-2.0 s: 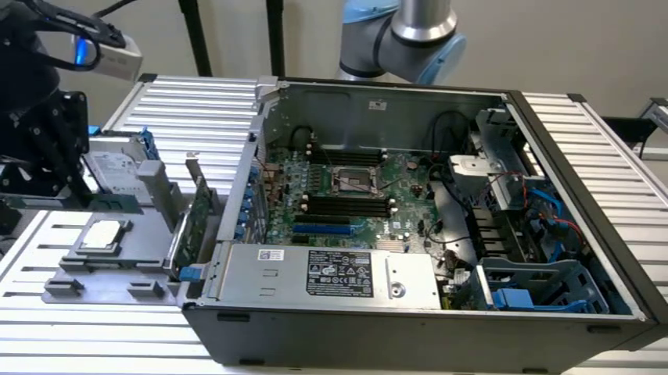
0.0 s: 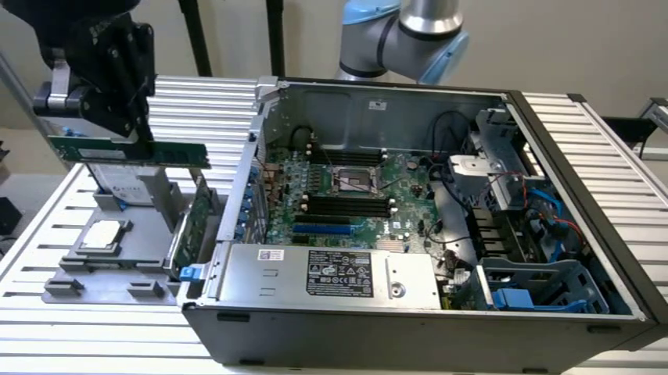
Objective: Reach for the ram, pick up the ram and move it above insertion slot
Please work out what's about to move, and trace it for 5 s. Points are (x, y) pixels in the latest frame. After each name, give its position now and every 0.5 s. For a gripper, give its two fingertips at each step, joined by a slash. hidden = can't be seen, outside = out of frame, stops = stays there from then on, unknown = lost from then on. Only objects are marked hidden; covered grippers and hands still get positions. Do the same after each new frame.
green RAM stick: (129, 152) (157, 150) (184, 149) (208, 146) (227, 142) (243, 136) (257, 130) (276, 127) (298, 126) (319, 128) (336, 130)
gripper: (162, 149)/(161, 152) (188, 147)/(187, 150) (215, 146)/(214, 149) (239, 144)/(239, 146) (257, 140)/(257, 142) (270, 134)/(270, 136) (283, 127)/(283, 130) (301, 125)/(301, 127) (322, 125)/(322, 128) (342, 128)/(342, 130) (360, 130)/(361, 132)

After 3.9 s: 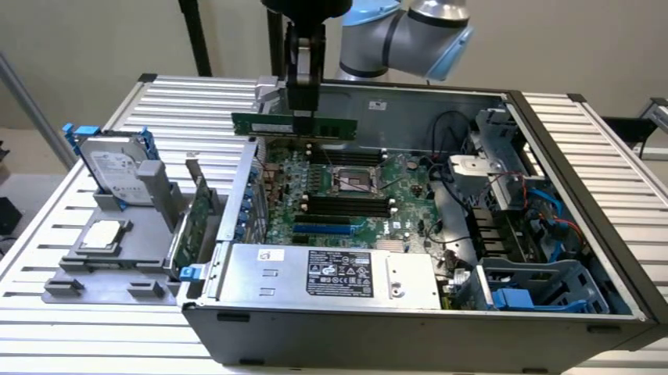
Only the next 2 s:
green RAM stick: (294, 126) (315, 128) (333, 130) (347, 131) (360, 132)
gripper: (318, 125)/(318, 127) (338, 127)/(338, 129) (357, 130)/(357, 132) (371, 131)/(371, 133) (378, 132)/(378, 134)

